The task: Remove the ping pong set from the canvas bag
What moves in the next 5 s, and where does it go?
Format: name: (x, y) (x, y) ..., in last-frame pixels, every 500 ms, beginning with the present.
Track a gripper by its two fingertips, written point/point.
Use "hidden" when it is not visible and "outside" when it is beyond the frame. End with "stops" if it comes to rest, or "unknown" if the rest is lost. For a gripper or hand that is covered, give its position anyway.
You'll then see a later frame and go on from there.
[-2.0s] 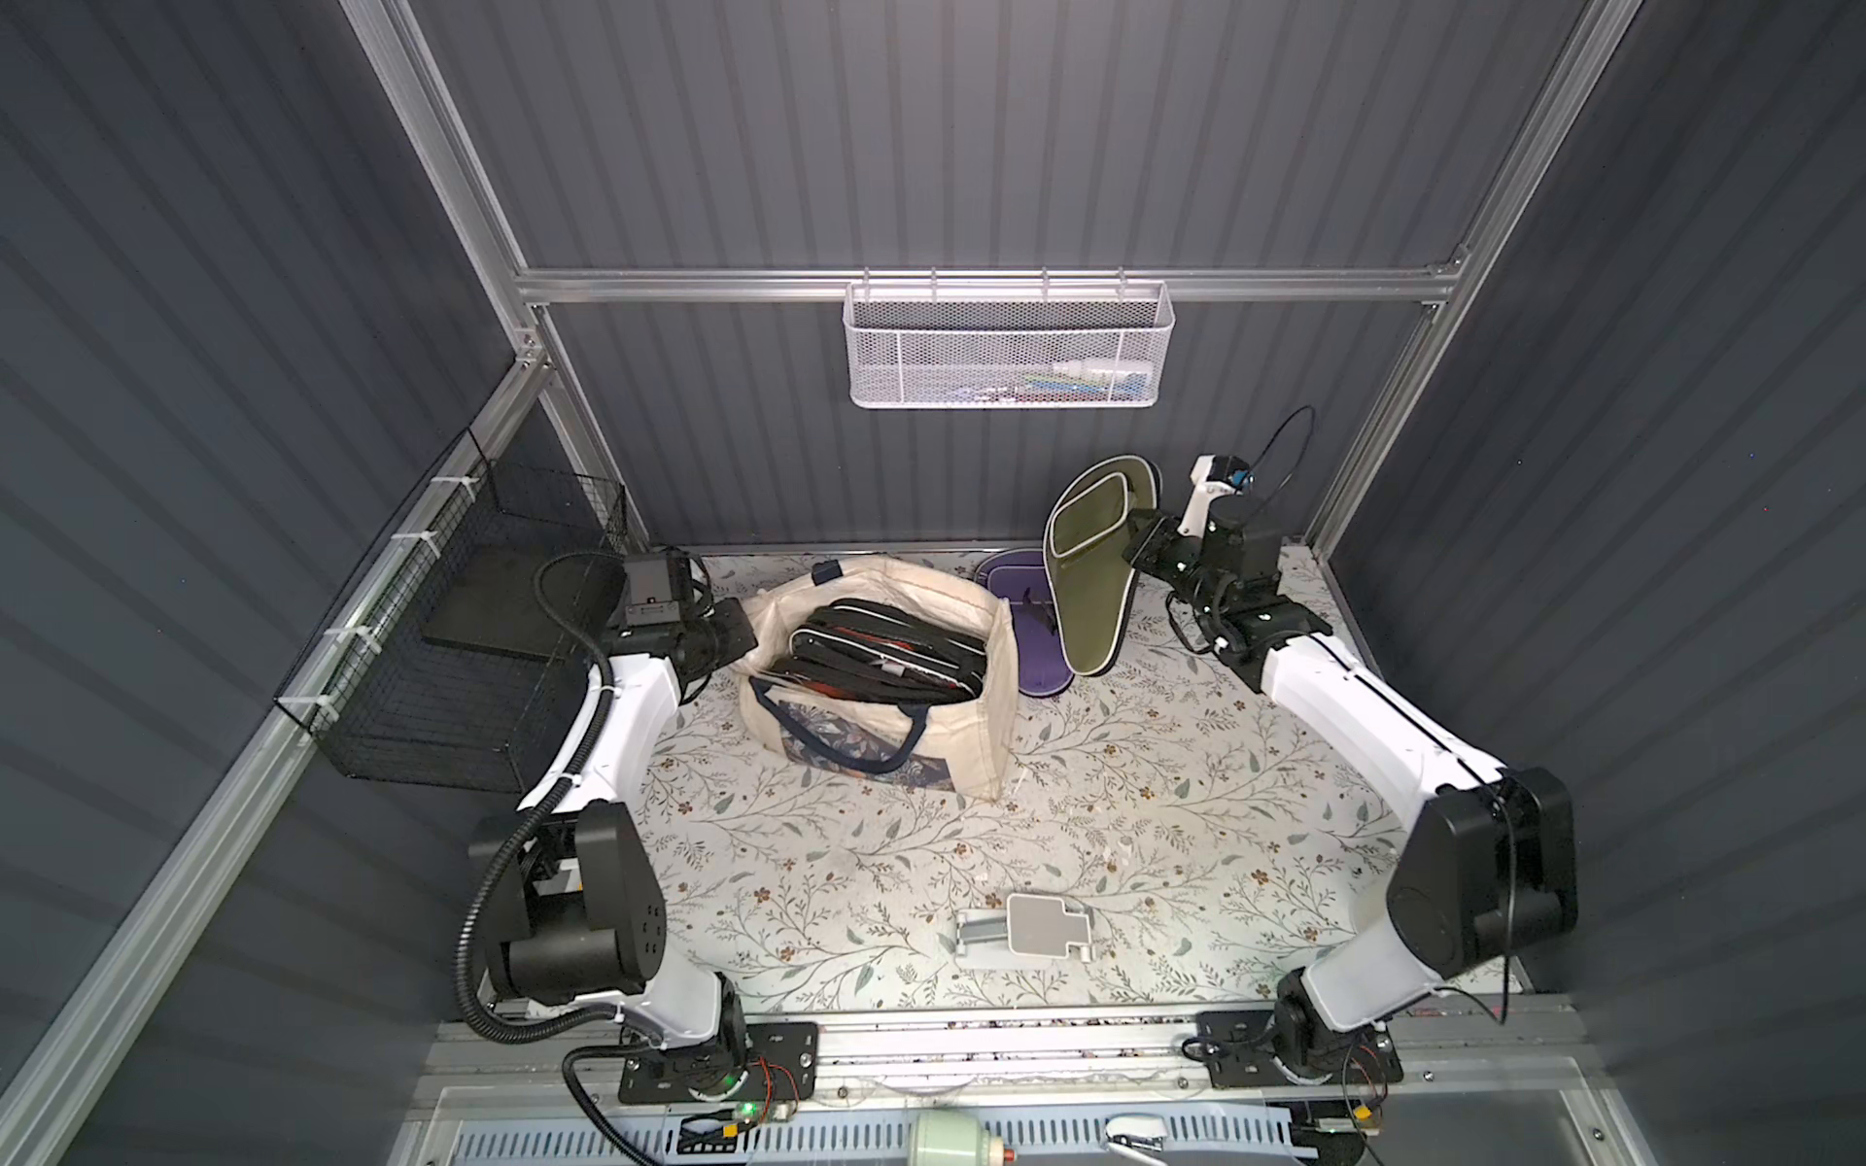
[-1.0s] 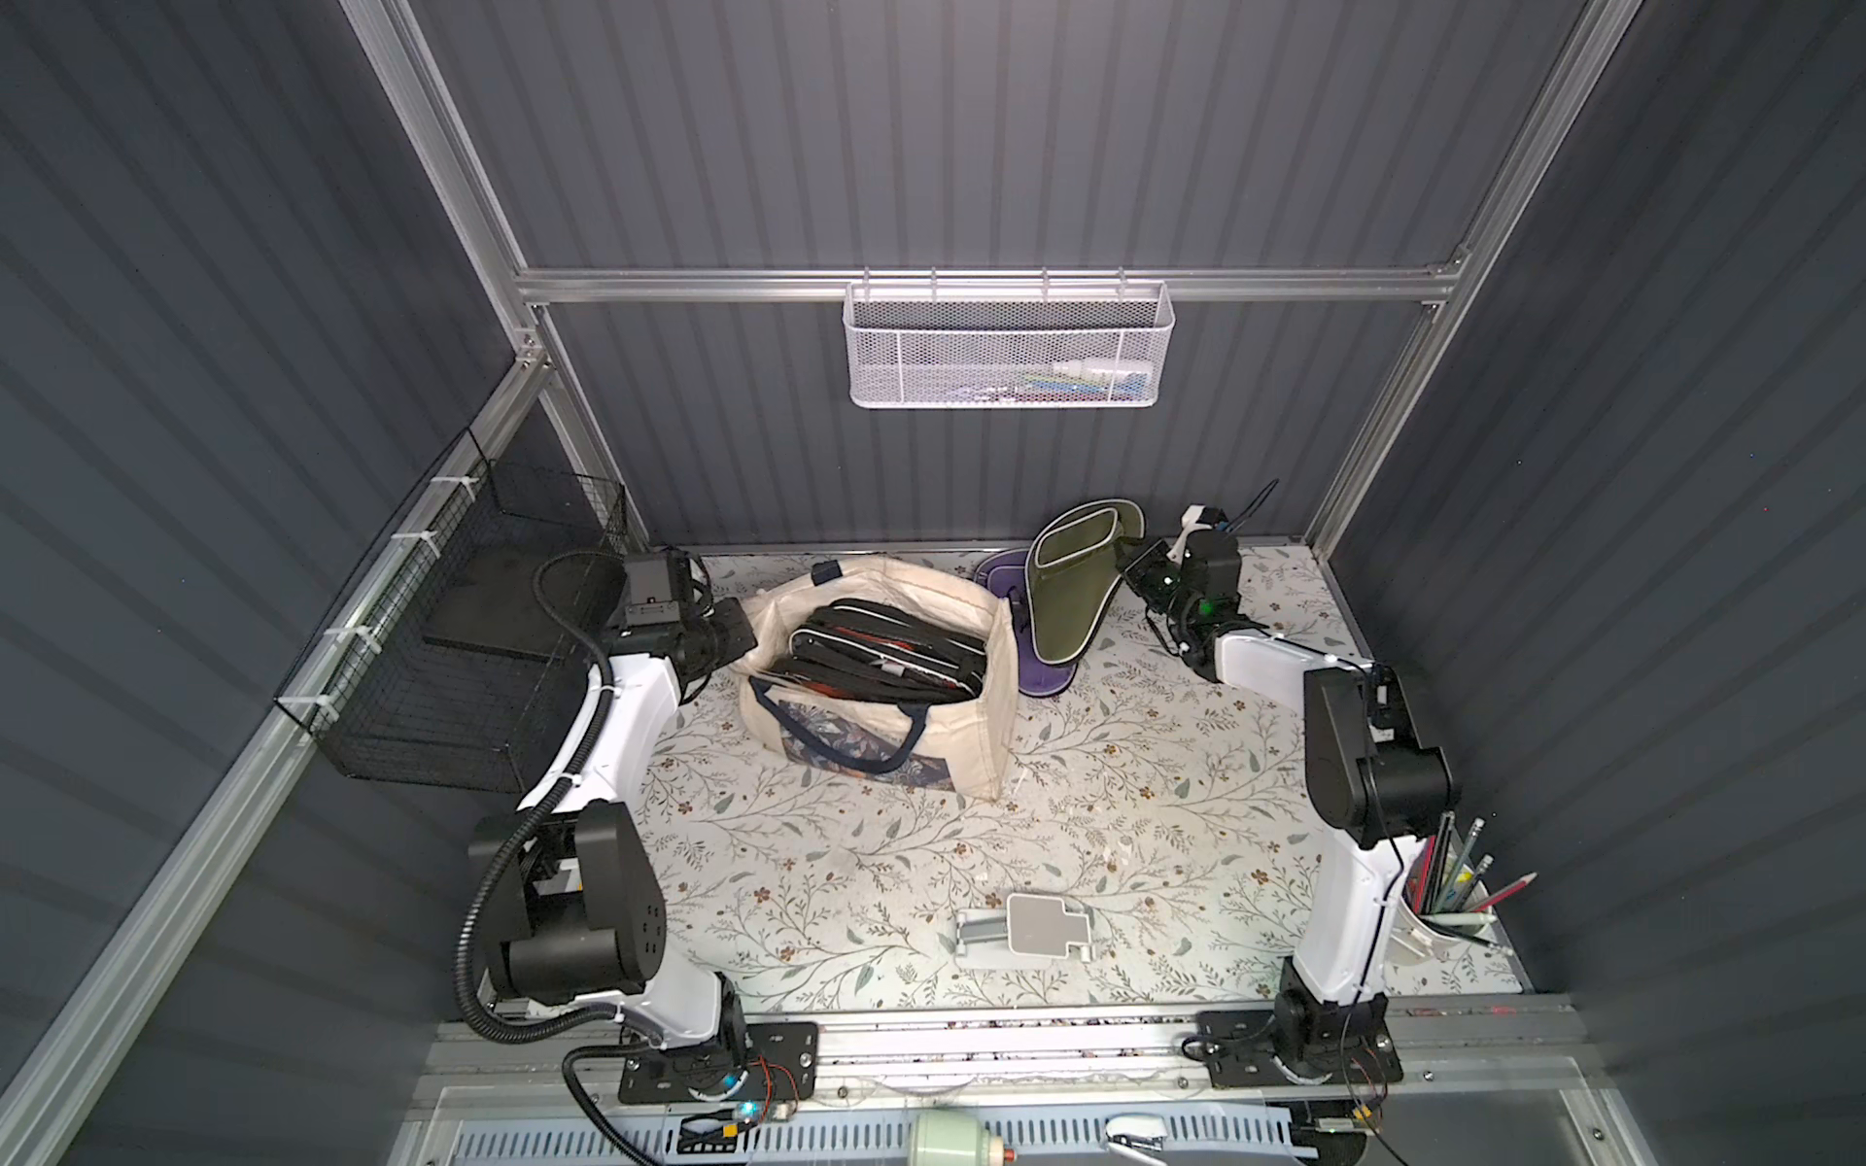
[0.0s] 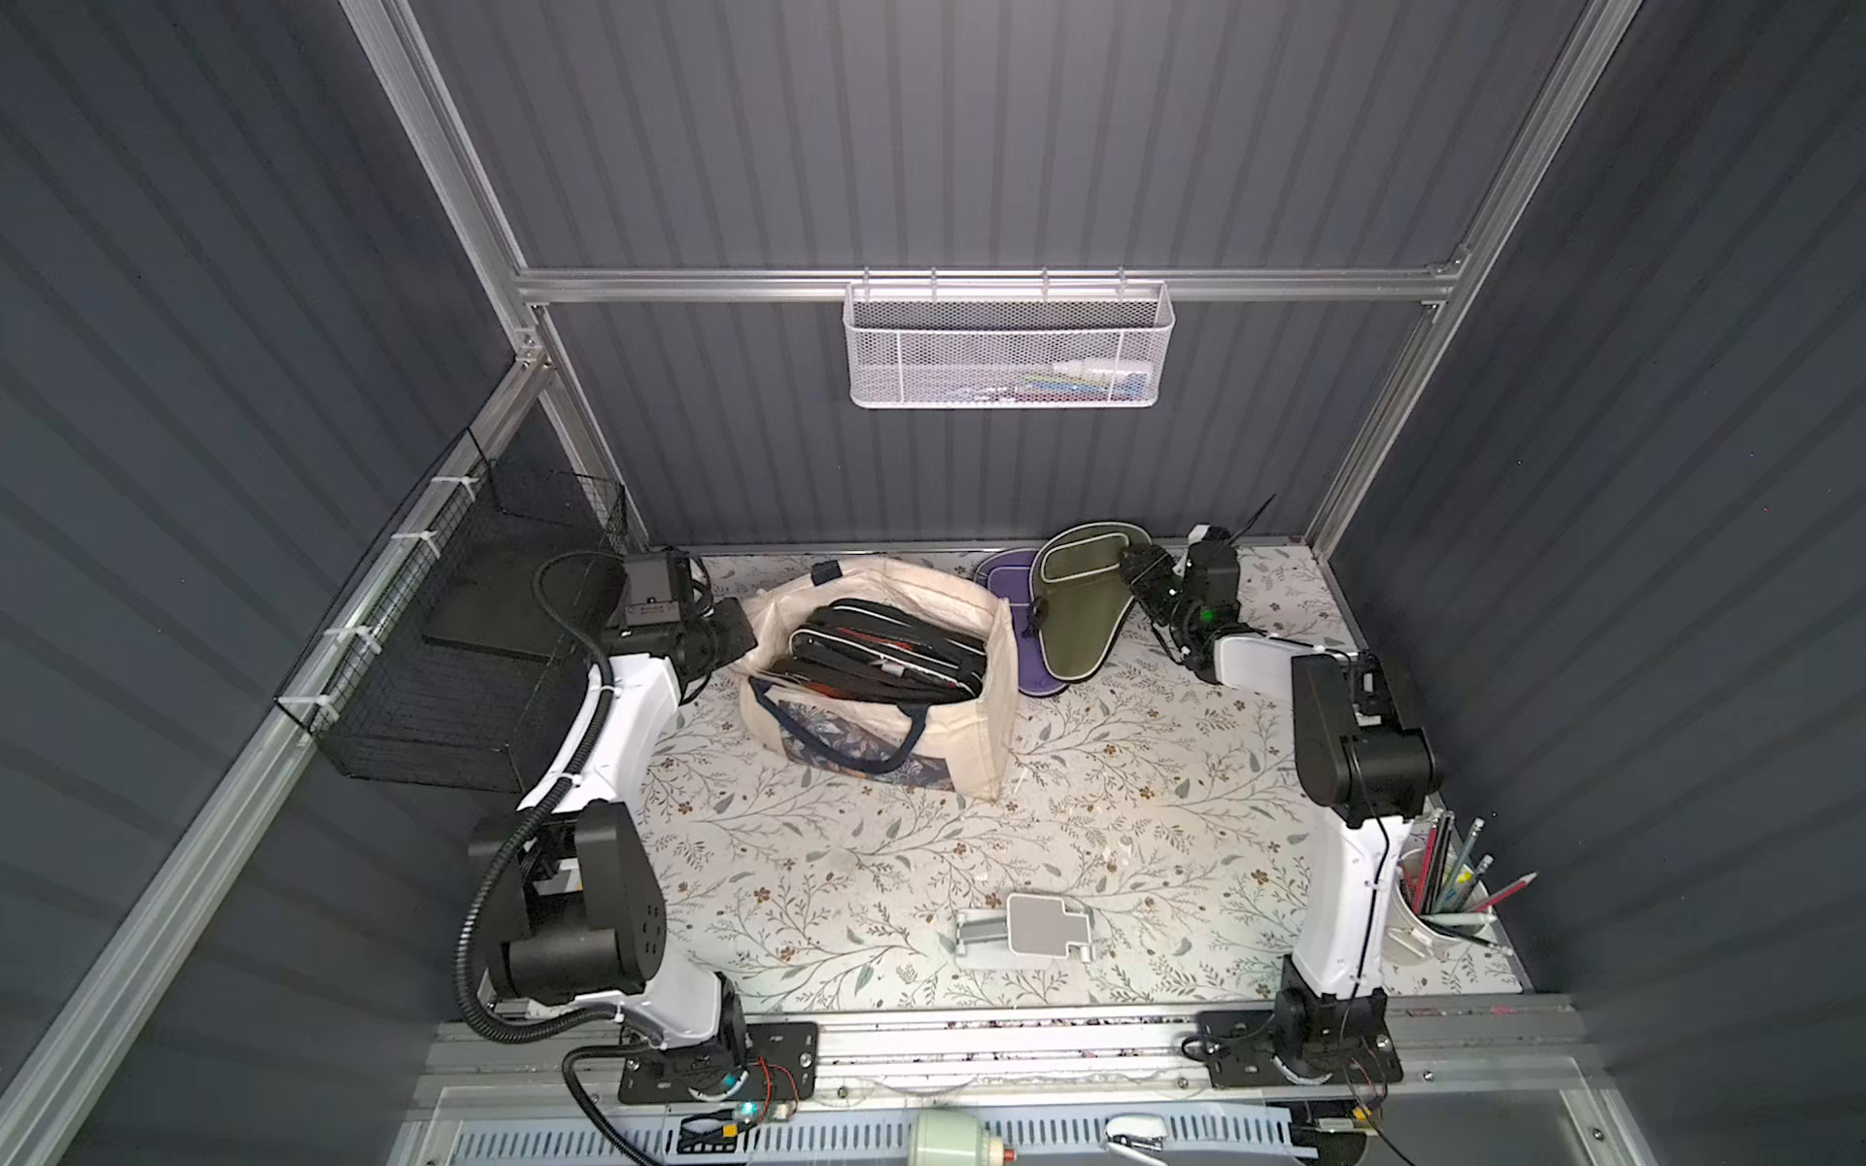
robot's left gripper: (736, 634)/(738, 633) (736, 634)/(738, 633) (736, 634)/(738, 633) (736, 634)/(738, 633) (736, 634)/(738, 633) (761, 632)/(763, 631) (782, 654)/(783, 653) stops
robot's right gripper: (1120, 547)/(1132, 565) (1117, 560)/(1137, 588) (1108, 569)/(1135, 601) (1110, 573)/(1148, 609) (1134, 573)/(1187, 603) (1014, 559)/(1074, 546) (880, 667)/(931, 621) (845, 710)/(868, 678) (828, 706)/(842, 685) stops

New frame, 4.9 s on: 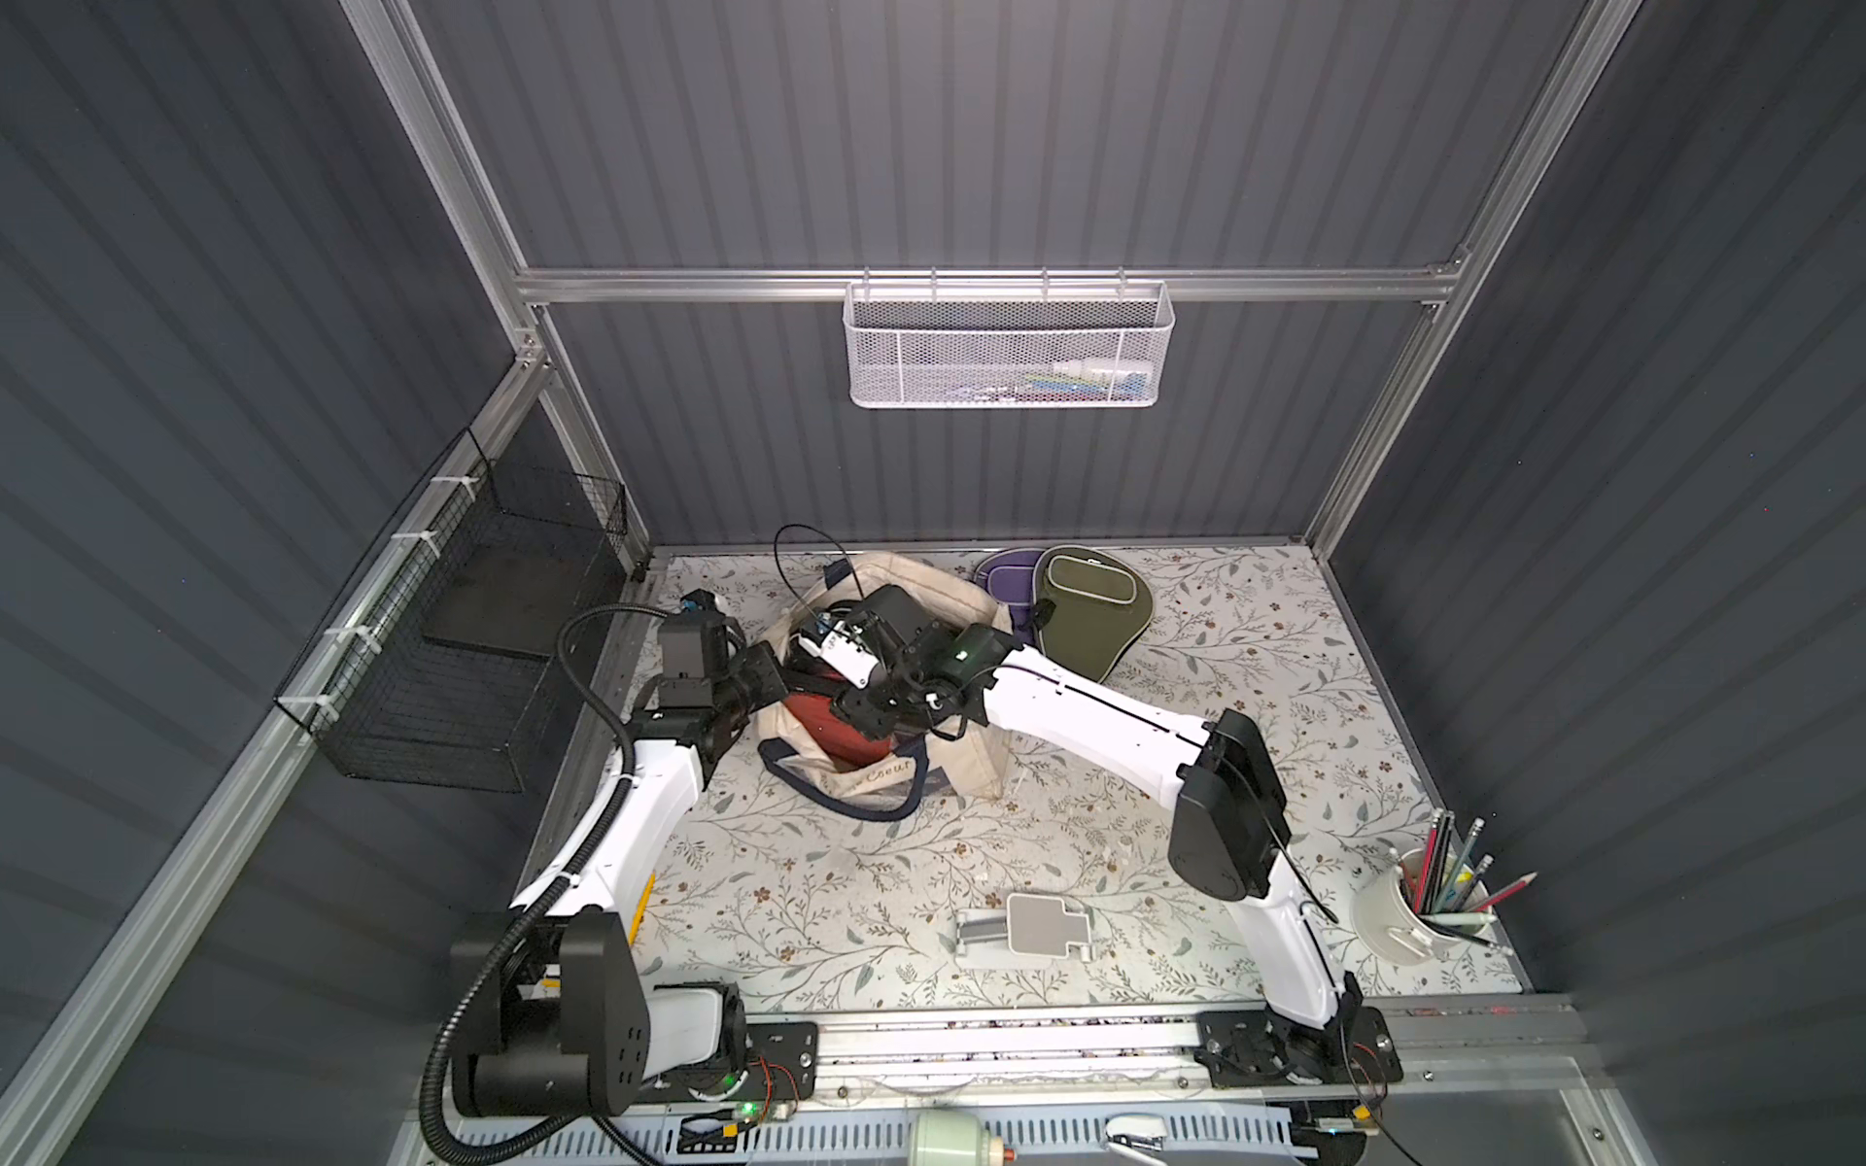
clear case with red paddles: (869, 732) (864, 736) (859, 740) (858, 735) (876, 693) (894, 652) (950, 594) (1032, 525) (1114, 574) (1154, 572) (1145, 576)
robot's left gripper: (773, 665)/(775, 665) (773, 667)/(774, 666) (764, 669)/(766, 668) (755, 664)/(757, 663) (741, 655)/(743, 654) stops
robot's right gripper: (827, 707)/(851, 674) (826, 730)/(845, 702) (824, 723)/(836, 705) (824, 717)/(829, 708) (834, 699)/(840, 689) (859, 648)/(866, 639) (910, 564)/(919, 557) (1045, 488)/(1056, 485) (1135, 537)/(1144, 539) (1185, 538)/(1191, 543) (1165, 545)/(1168, 551)

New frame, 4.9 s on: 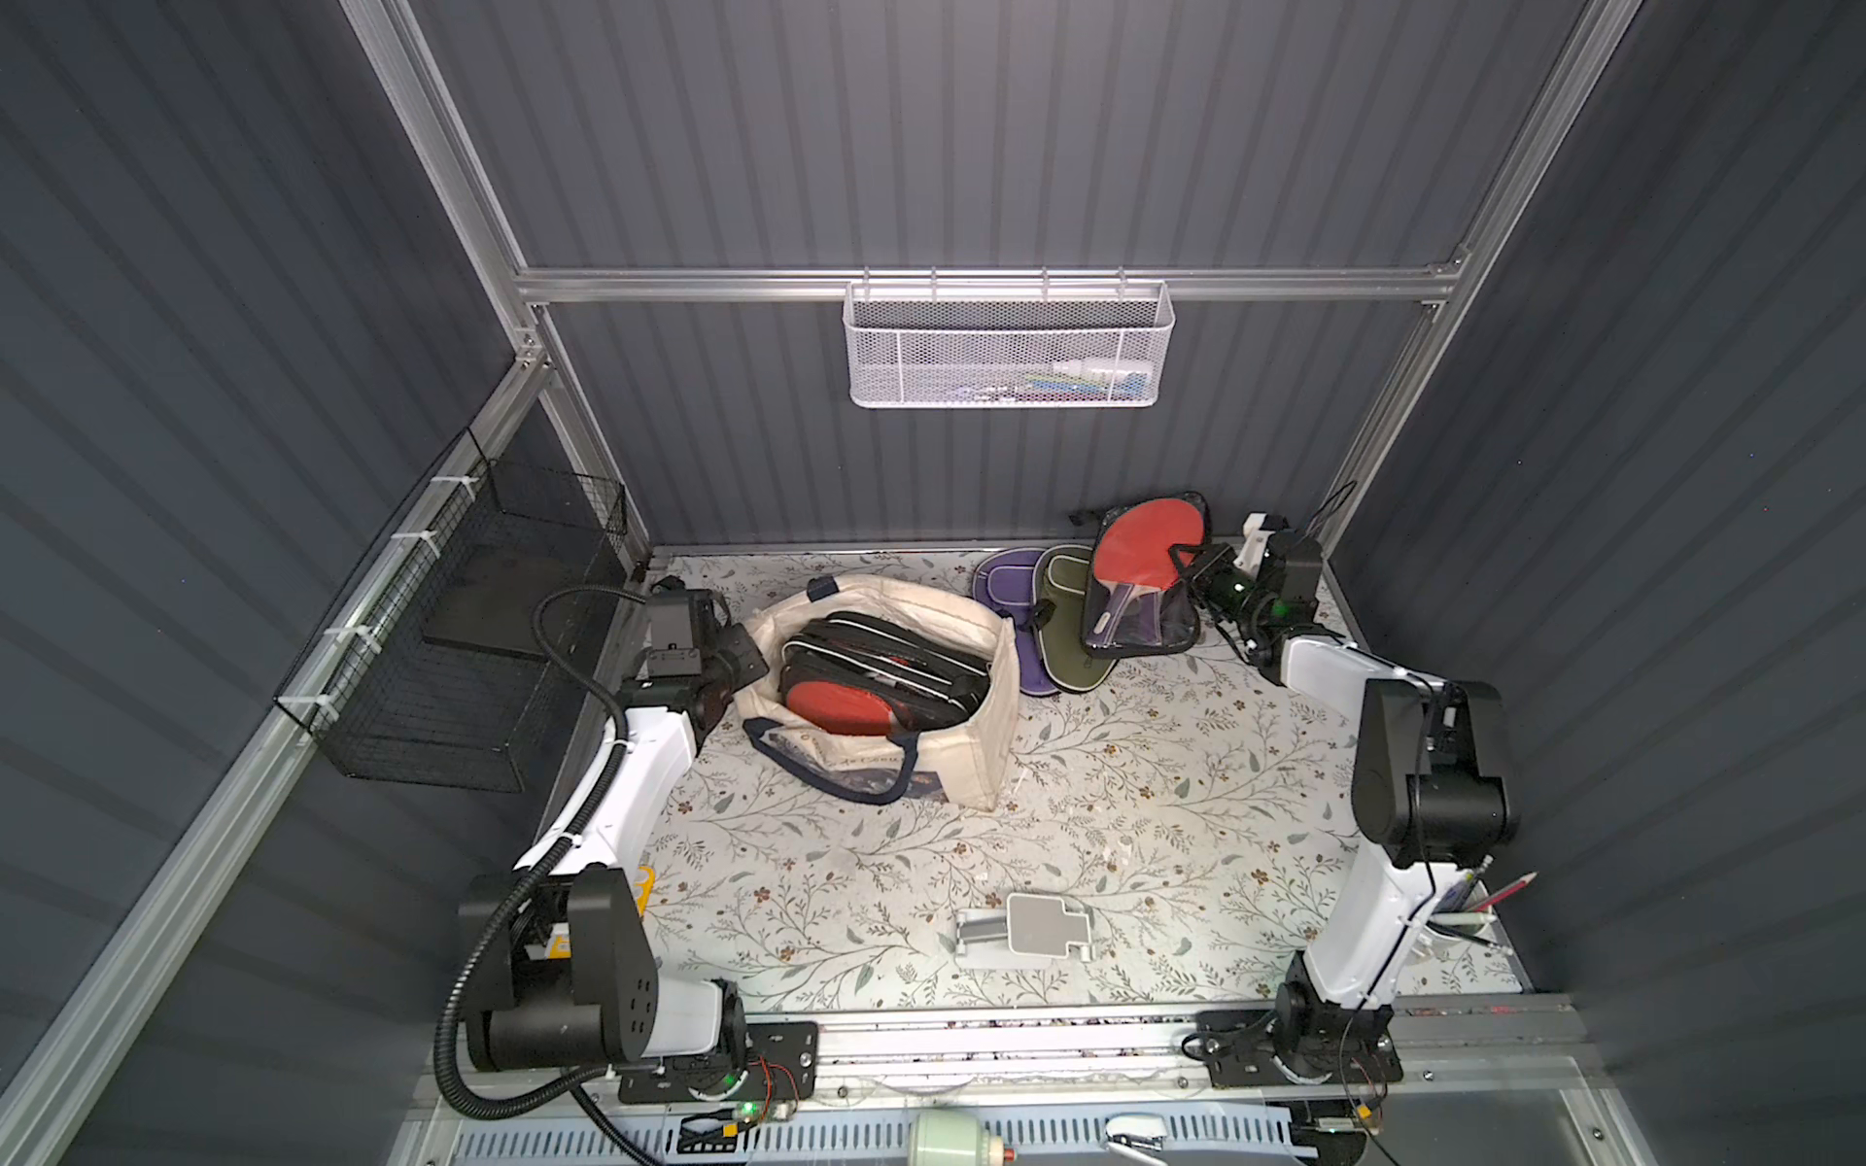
clear case with red paddles: (1146, 574) (1141, 581) (1140, 591) (1140, 602) stops
robot's left gripper: (736, 655)/(738, 654) (736, 655)/(738, 654) (736, 655)/(738, 654) (736, 655)/(738, 654) (736, 655)/(738, 654) (737, 655)/(738, 654) (741, 652)/(743, 651) (757, 667)/(759, 666) stops
robot's right gripper: (1171, 548)/(1174, 553) (1166, 552)/(1169, 557) (1162, 561)/(1164, 567) (1163, 571)/(1174, 592) (1166, 574)/(1186, 609) (1180, 565)/(1210, 606) (1161, 527)/(1204, 556) (980, 587)/(1030, 558) (859, 707)/(890, 663) (838, 717)/(866, 679) (845, 710)/(875, 672)

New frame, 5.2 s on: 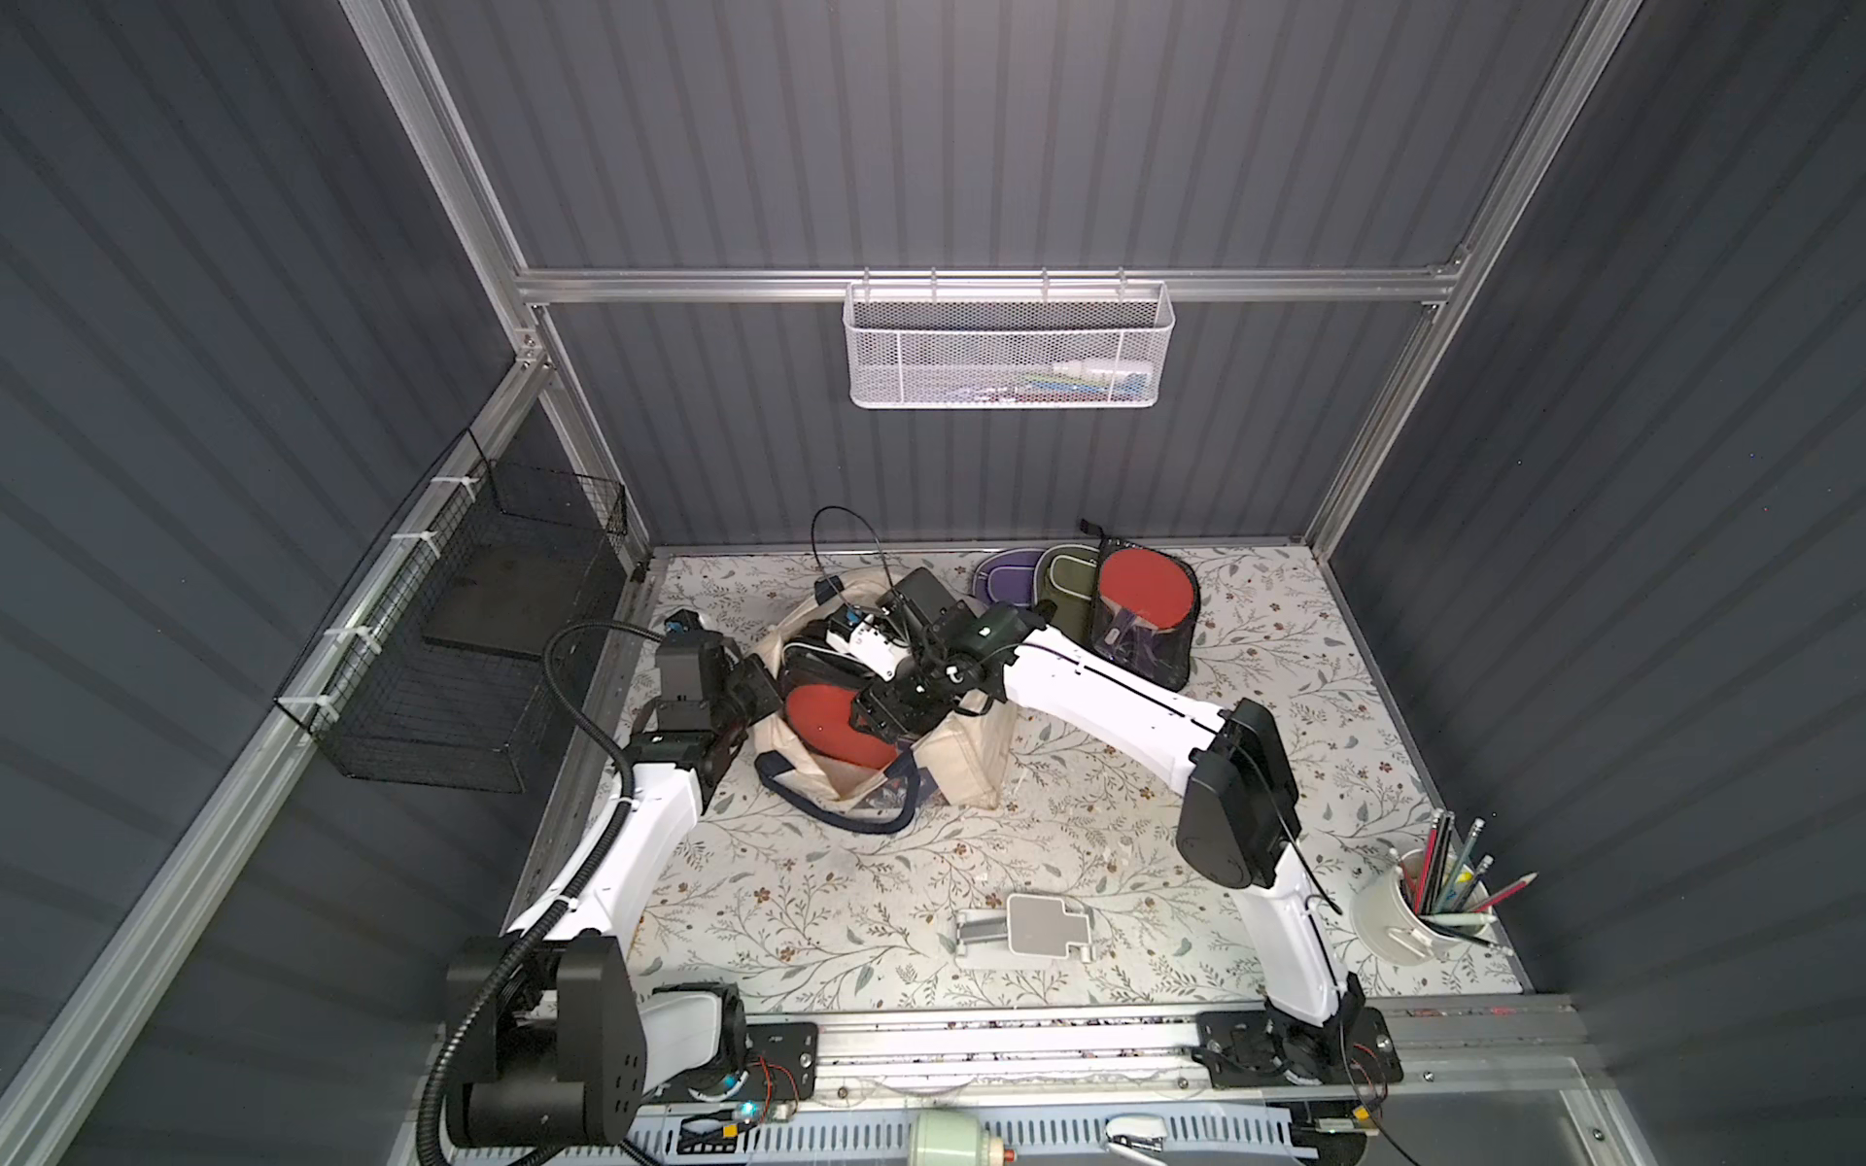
clear case with red paddles: (869, 729) (866, 734) (864, 733) (867, 719) (876, 688) (901, 631) (970, 581) (1092, 595) (1177, 605) (1208, 596) (1215, 591)
robot's right gripper: (845, 722)/(874, 686) (842, 741)/(867, 709) (847, 719)/(855, 708) (850, 713)/(858, 703) (859, 669)/(867, 658) (884, 615)/(894, 604) (956, 560)/(968, 550) (1107, 579)/(1121, 574) (1190, 581)/(1202, 582) (1230, 566)/(1236, 572) (1235, 568)/(1238, 575)

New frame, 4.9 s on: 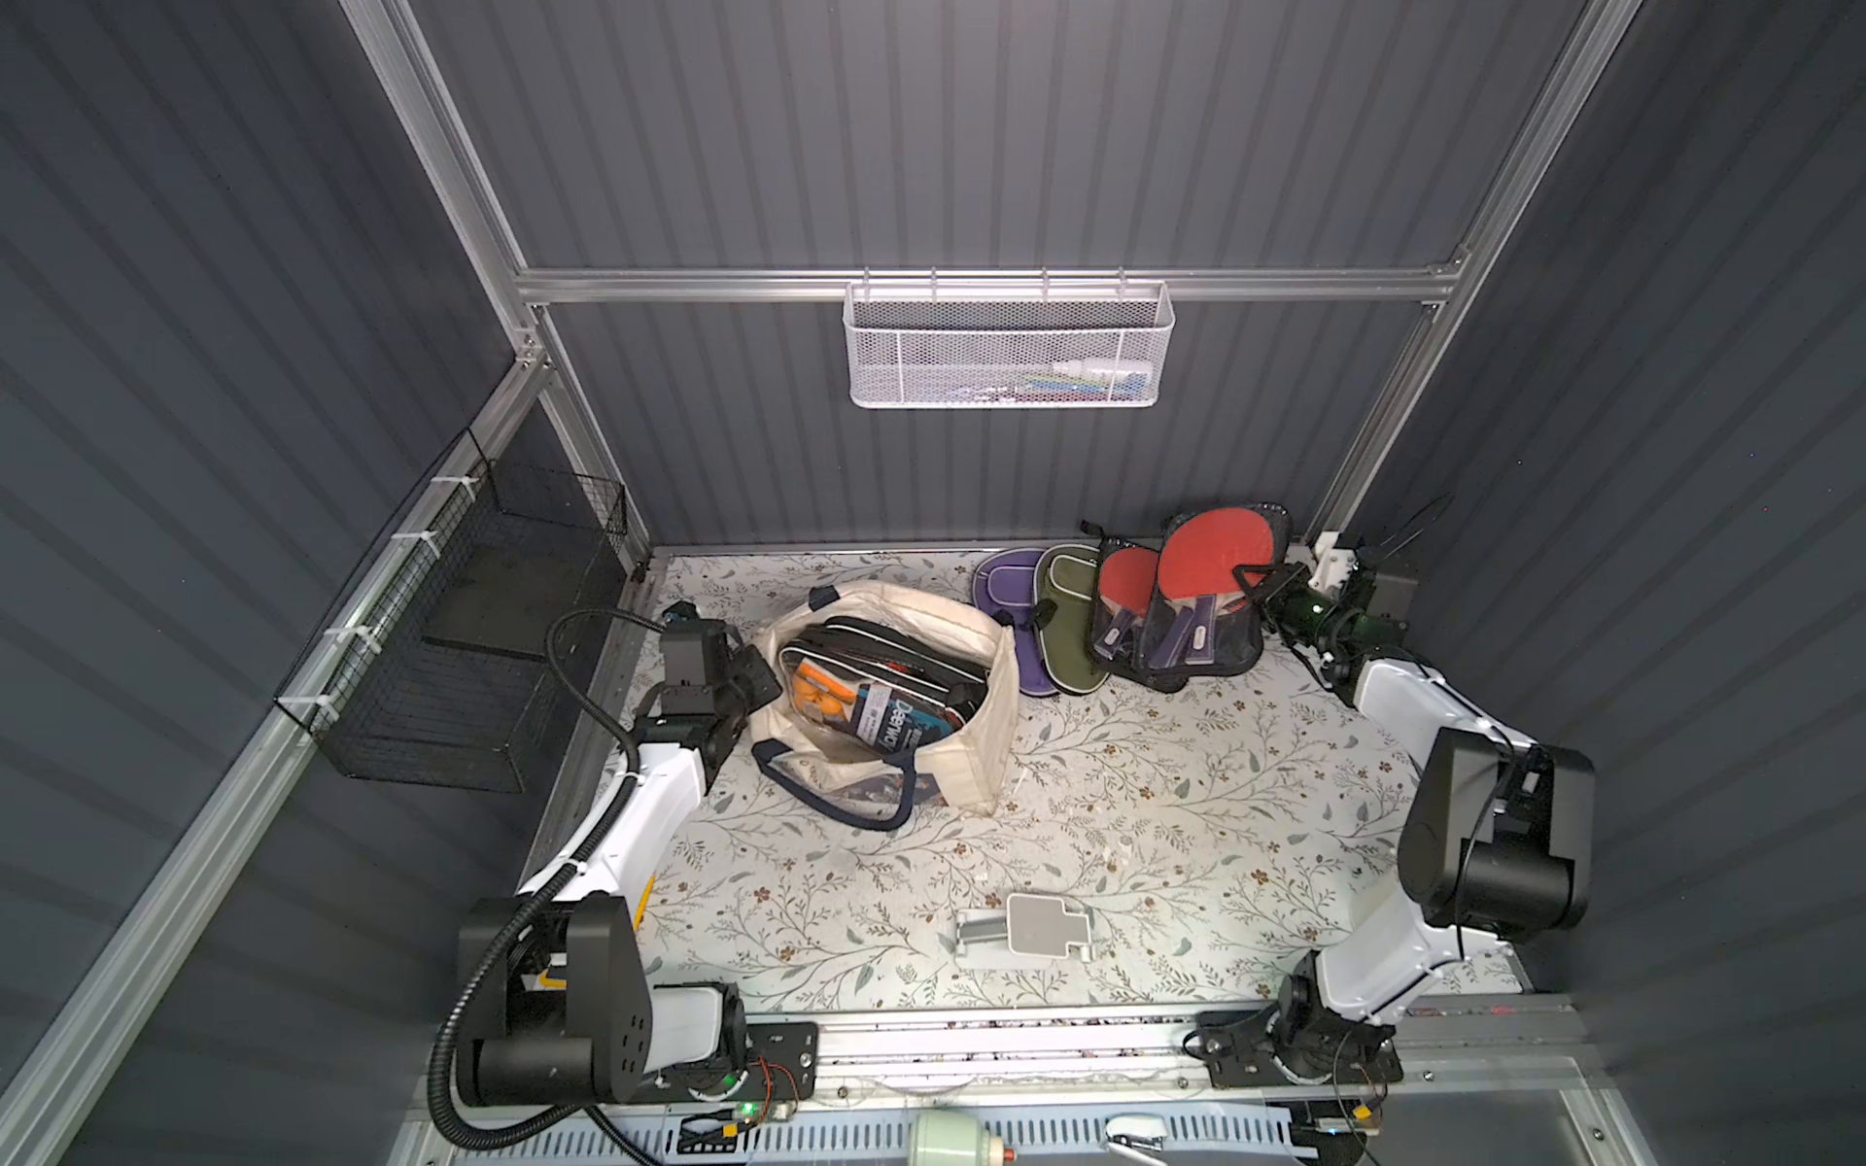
robot's right gripper: (1235, 569)/(1239, 577) (1243, 567)/(1245, 574) (1229, 576)/(1231, 583) (1228, 576)/(1231, 590) (1226, 590)/(1236, 617) (1227, 593)/(1251, 629) (1214, 578)/(1257, 609) (1213, 603)/(1265, 629) (1210, 586)/(1268, 611) (1135, 547)/(1198, 556) (1071, 578)/(1135, 558)

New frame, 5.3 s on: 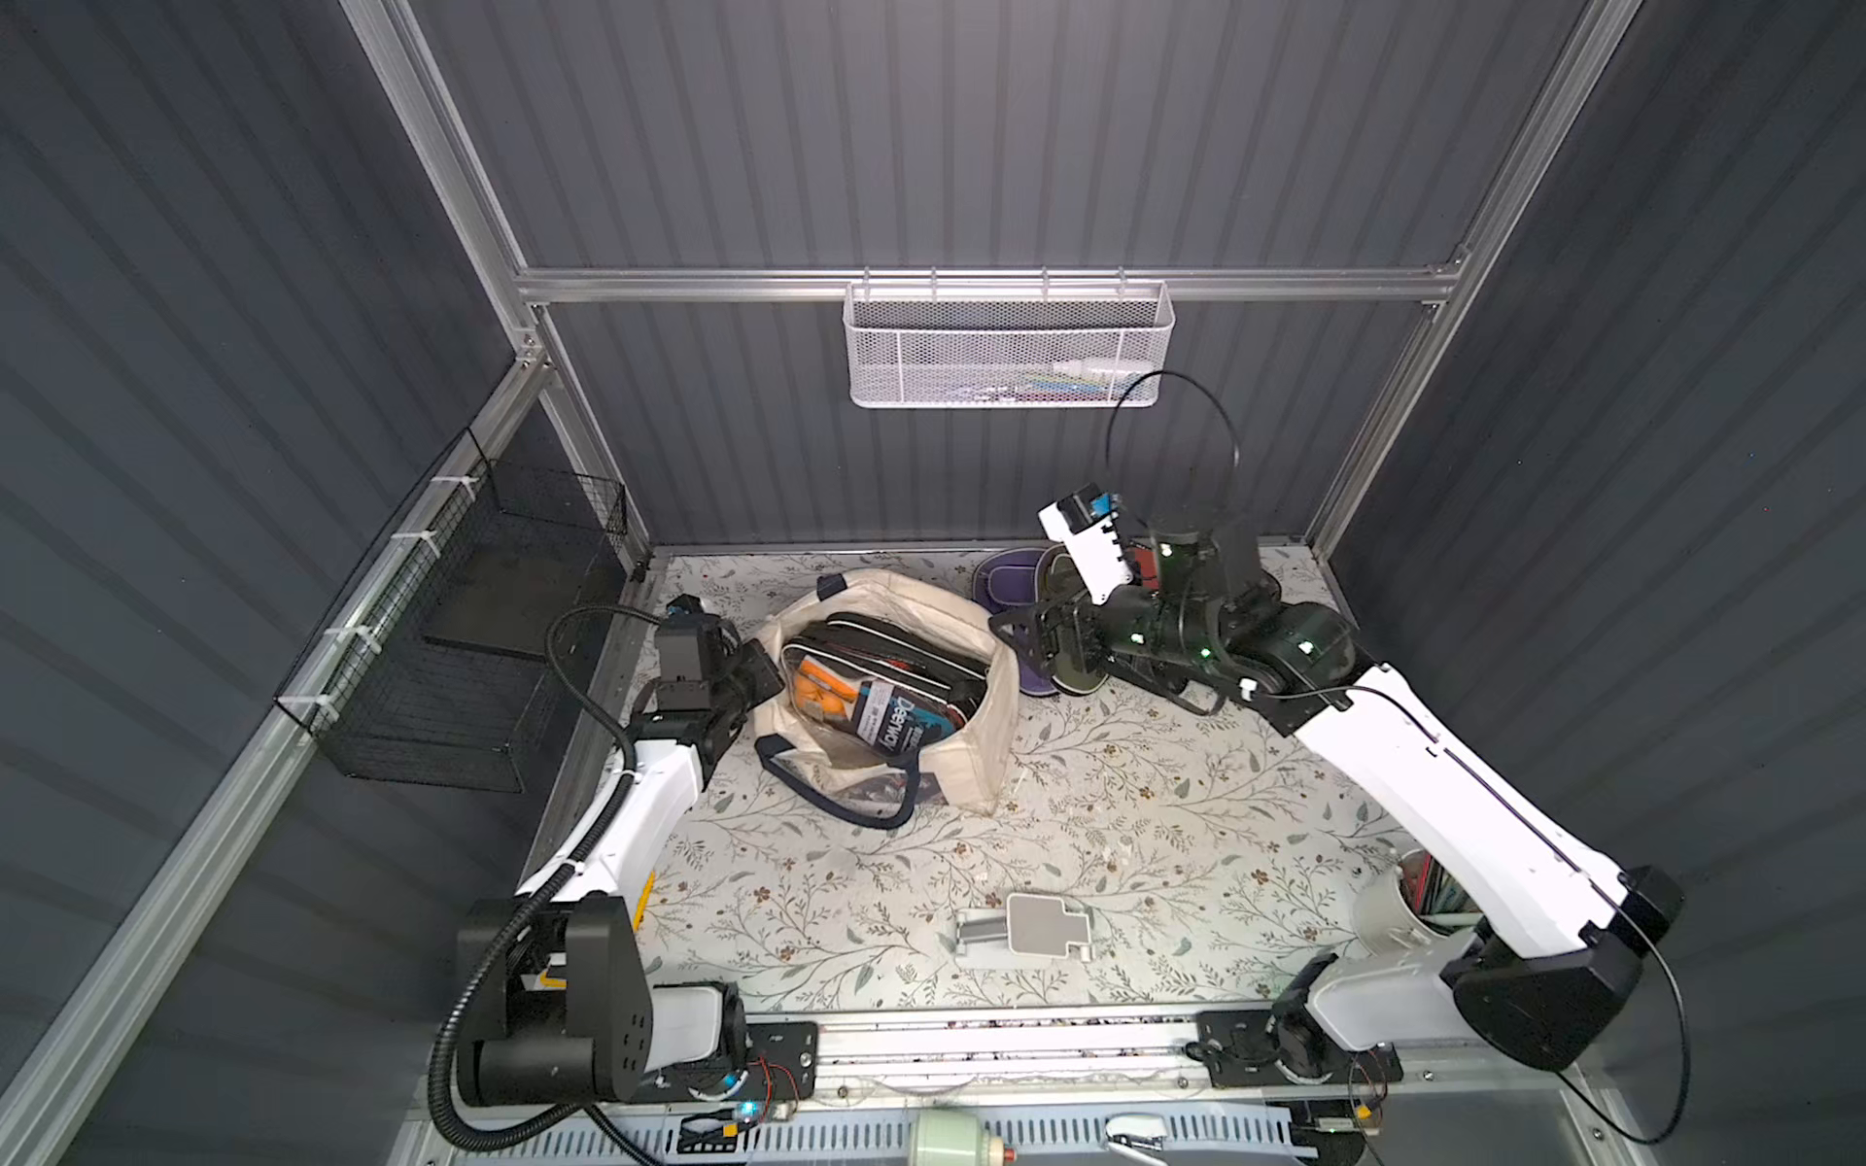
ping pong set with orange balls: (878, 697) (878, 697) (878, 697) (878, 697) (878, 697) (875, 703) (872, 703) (876, 688) (896, 643) (973, 607) (1073, 592)
robot's right gripper: (994, 625)/(1048, 582) (860, 700)/(900, 649) (834, 720)/(872, 678) (842, 697)/(882, 657) (843, 697)/(880, 663) (844, 703)/(874, 675) (857, 687)/(865, 680) (863, 676)/(872, 668) (876, 636)/(886, 627) (968, 545)/(981, 537) (1136, 586)/(1150, 585)

